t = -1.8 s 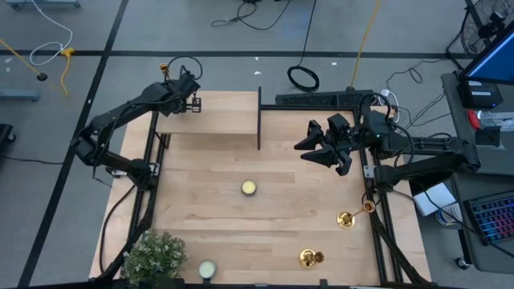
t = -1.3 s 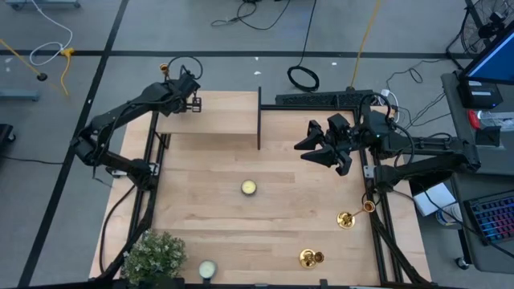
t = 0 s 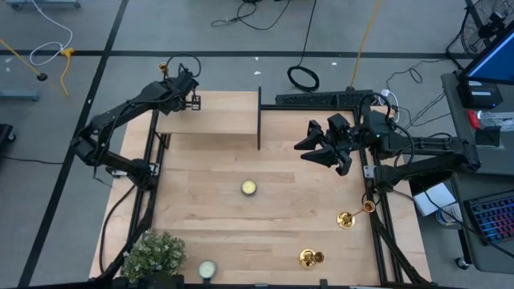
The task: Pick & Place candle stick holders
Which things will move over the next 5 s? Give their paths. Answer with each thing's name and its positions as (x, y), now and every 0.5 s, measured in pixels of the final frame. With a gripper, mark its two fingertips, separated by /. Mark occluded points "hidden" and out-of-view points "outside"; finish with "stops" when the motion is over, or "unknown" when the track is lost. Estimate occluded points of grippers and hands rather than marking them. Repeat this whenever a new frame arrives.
robot's left gripper: (179, 102)/(179, 102) (179, 102)/(179, 102) (179, 101)/(179, 101) (179, 100)/(179, 100) (178, 99)/(178, 99) (183, 101)/(183, 101) (180, 98)/(180, 98) (181, 109)/(181, 109) (192, 144)/(192, 144) (191, 182)/(191, 183) (190, 207)/(190, 207)
robot's right gripper: (301, 156)/(295, 148) (301, 156)/(295, 148) (301, 156)/(295, 148) (301, 156)/(295, 148) (301, 156)/(295, 148) (301, 156)/(294, 148) (300, 154)/(294, 146) (300, 154)/(294, 146) (300, 155)/(294, 147) (293, 159)/(287, 151) (283, 197)/(278, 188)

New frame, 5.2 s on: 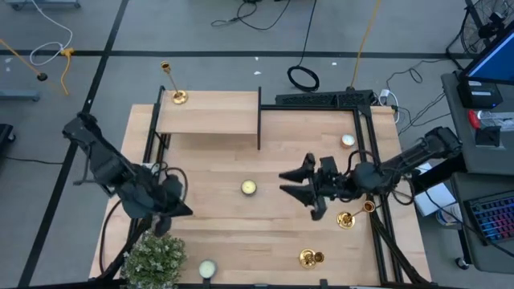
robot's left gripper: (194, 214)/(194, 215) (195, 220)/(195, 220) (196, 217)/(196, 218) (200, 209)/(200, 209) (209, 198)/(209, 198) (222, 178)/(222, 178) (225, 174)/(226, 175) (225, 177)/(225, 178) (224, 181)/(224, 182) stops
robot's right gripper: (278, 188)/(278, 178) (293, 191)/(297, 179) (350, 204)/(356, 197) (343, 161)/(350, 156) (349, 158)/(361, 156) (343, 145)/(361, 141) (343, 137)/(362, 134) (343, 140)/(361, 138) (339, 143)/(357, 142) (338, 139)/(355, 139) (338, 141)/(352, 142)

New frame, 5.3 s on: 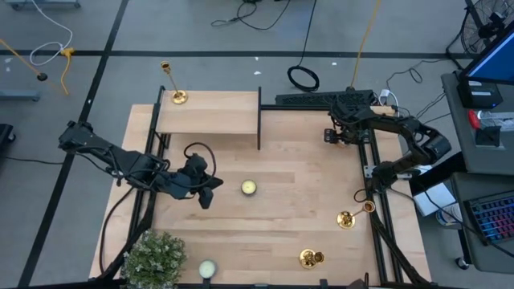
white candle in copper cup: (343, 140) (334, 135) (308, 135) (289, 135) (271, 131) (248, 123) (226, 116) (236, 109) (238, 117) (240, 124) (242, 122)
robot's left gripper: (224, 181)/(224, 182) (224, 180)/(224, 181) (226, 178)/(226, 179) (226, 168)/(226, 169) (207, 146)/(207, 146) (198, 147)/(198, 147) (195, 163)/(196, 163) (193, 168)/(194, 169) (192, 172)/(192, 172) stops
robot's right gripper: (336, 141)/(351, 142) (322, 135)/(334, 137) (298, 134)/(304, 137) (288, 134)/(287, 139) (255, 135)/(257, 134) (230, 144)/(238, 139) (220, 121)/(231, 114) (231, 114)/(242, 107) (235, 126)/(242, 114) (238, 131)/(245, 119) (241, 125)/(250, 115)

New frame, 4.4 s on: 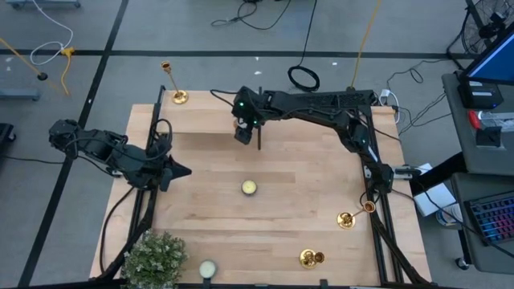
robot's left gripper: (192, 172)/(192, 172) (192, 173)/(192, 174) (192, 173)/(192, 174) (192, 172)/(192, 173) (192, 172)/(192, 173) (193, 169)/(193, 169) (204, 145)/(205, 146) (236, 111)/(236, 111) (233, 112)/(240, 116) (232, 110)/(247, 120) (234, 116)/(249, 126)
robot's right gripper: (238, 132)/(244, 120) (241, 125)/(250, 115) (241, 127)/(249, 116) (238, 128)/(247, 116) (236, 127)/(245, 115) (228, 105)/(239, 95) (248, 110)/(254, 99) (281, 147)/(288, 128) (296, 152)/(305, 132) (298, 143)/(306, 128) (298, 143)/(306, 129)

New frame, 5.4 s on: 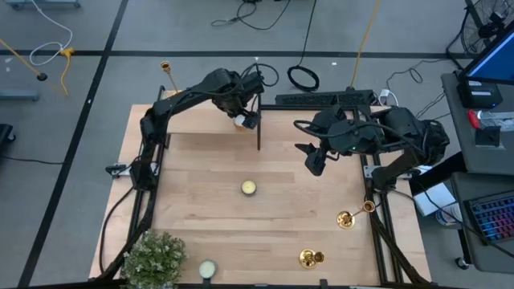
white candle in copper cup: (241, 123) (241, 123) (241, 123) (239, 122) (239, 122) (239, 120) (238, 118) (235, 116) (232, 114) (212, 116) (188, 120)
robot's left gripper: (232, 114)/(247, 124) (233, 114)/(248, 124) (234, 116)/(249, 127) (231, 116)/(246, 126) (231, 116)/(246, 126) (230, 120)/(242, 128) (230, 116)/(243, 127) (231, 114)/(243, 123) (223, 115)/(236, 124) (212, 108)/(228, 113) (179, 122)/(196, 124)

